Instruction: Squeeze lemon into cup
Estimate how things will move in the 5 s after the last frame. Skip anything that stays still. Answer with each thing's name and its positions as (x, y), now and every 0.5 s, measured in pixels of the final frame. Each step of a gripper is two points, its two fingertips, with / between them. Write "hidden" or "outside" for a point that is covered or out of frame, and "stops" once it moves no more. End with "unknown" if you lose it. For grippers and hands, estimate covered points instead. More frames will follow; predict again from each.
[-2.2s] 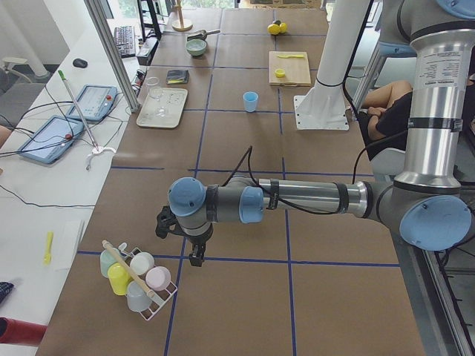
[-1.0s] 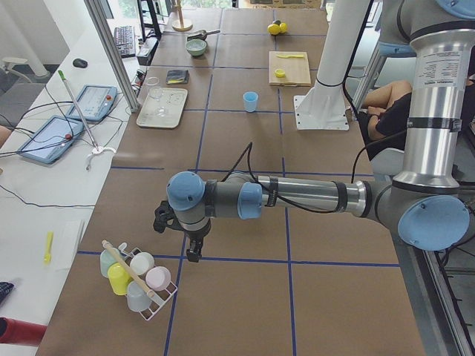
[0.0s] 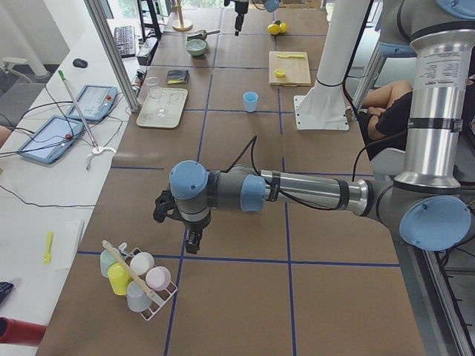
robot's left gripper: (196, 246)/(204, 220) (194, 241)/(203, 215) (191, 237)/(200, 212) (190, 238)/(199, 212) stops
robot's right gripper: (239, 38)/(241, 33) (251, 47)/(252, 42) (265, 61)/(266, 54) (276, 71)/(277, 64) (279, 76)/(279, 68) stops

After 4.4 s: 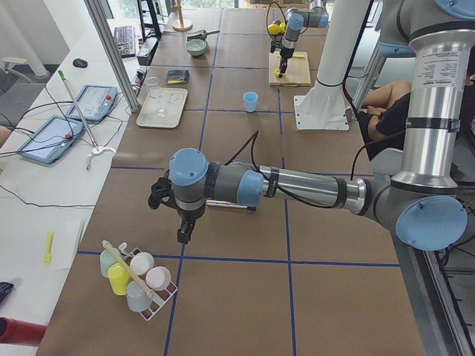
yellow lemon slice: (280, 72) (279, 72) (279, 72) (276, 70) (273, 67) (267, 68) (254, 77) (249, 88) hidden hidden hidden
robot's right gripper: (281, 77)/(280, 72) (281, 77)/(280, 71) (281, 74)/(281, 70) (282, 70)/(282, 66) (278, 67)/(278, 63) (267, 67)/(268, 64) (253, 81)/(255, 77) (250, 90)/(251, 85) (250, 91)/(252, 87) (249, 92)/(253, 84) (246, 89)/(250, 80)

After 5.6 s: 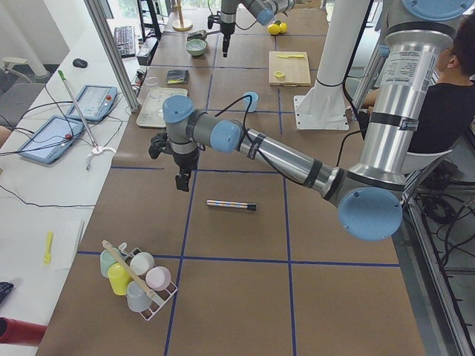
robot's left gripper: (186, 193)/(194, 173) (197, 173)/(204, 154) (210, 191)/(215, 172) (214, 202)/(217, 183) (219, 203)/(222, 184) (220, 208)/(223, 190) (219, 214)/(223, 196) (220, 213)/(223, 197) (222, 208)/(223, 203) (222, 208)/(224, 202) (222, 212)/(224, 197)
robot's right gripper: (227, 59)/(228, 50) (220, 29)/(220, 22) (223, 8)/(222, 3) (225, 4)/outside stops

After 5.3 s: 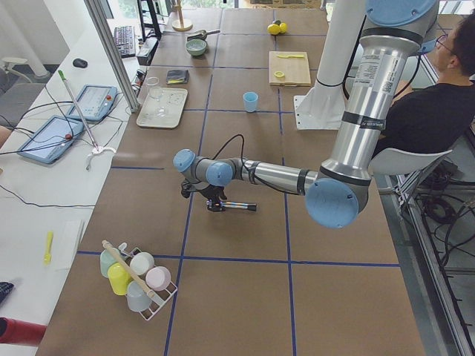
steel muddler with black tip: (231, 205) (220, 173) (210, 141) (200, 109) (213, 97) (228, 85) (242, 72) (244, 77) (247, 83) (246, 80) (245, 76)
robot's left gripper: (223, 211)/(225, 198) (223, 204)/(224, 198) (208, 166)/(211, 162) (192, 111)/(195, 107) (205, 75)/(208, 71) (227, 60)/(230, 55) (236, 70)/(238, 66) (241, 75)/(244, 71) (242, 80)/(245, 76) (241, 87)/(244, 83) (241, 86)/(244, 83)

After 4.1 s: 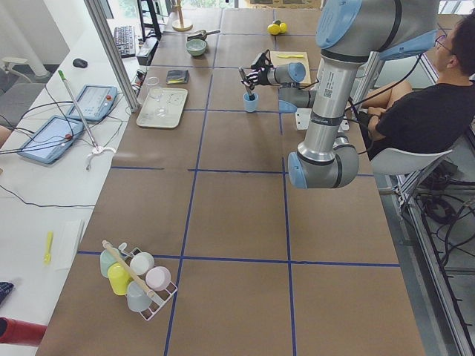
steel muddler with black tip: (247, 84) (246, 79) (244, 75) (240, 77) (228, 100) (216, 122) (207, 144) (211, 164) (216, 182) (223, 195) (224, 199)
robot's left gripper: (242, 82)/(245, 78) (241, 87)/(244, 84) (242, 84)/(244, 80) (235, 66)/(239, 63) (218, 85)/(222, 81) (207, 119)/(211, 115) (198, 144)/(202, 139) (203, 161)/(205, 156) (207, 186)/(208, 180) (216, 200)/(217, 195) (218, 207)/(218, 202)
robot's right gripper: (228, 3)/outside (228, 3)/outside (228, 3)/outside (229, 4)/outside (235, 4)/outside (240, 6)/outside (237, 7)/(237, 2) stops

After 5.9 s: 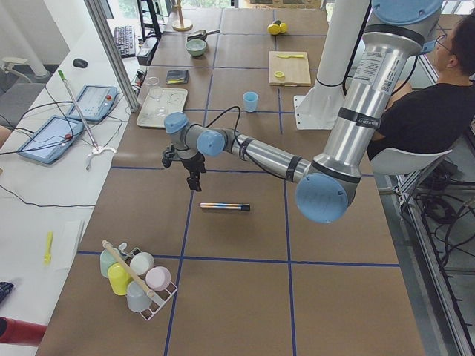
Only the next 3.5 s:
robot's left gripper: (192, 188)/(197, 170) (169, 207)/(178, 187) (183, 247)/(194, 222) (193, 255)/(202, 230) stops

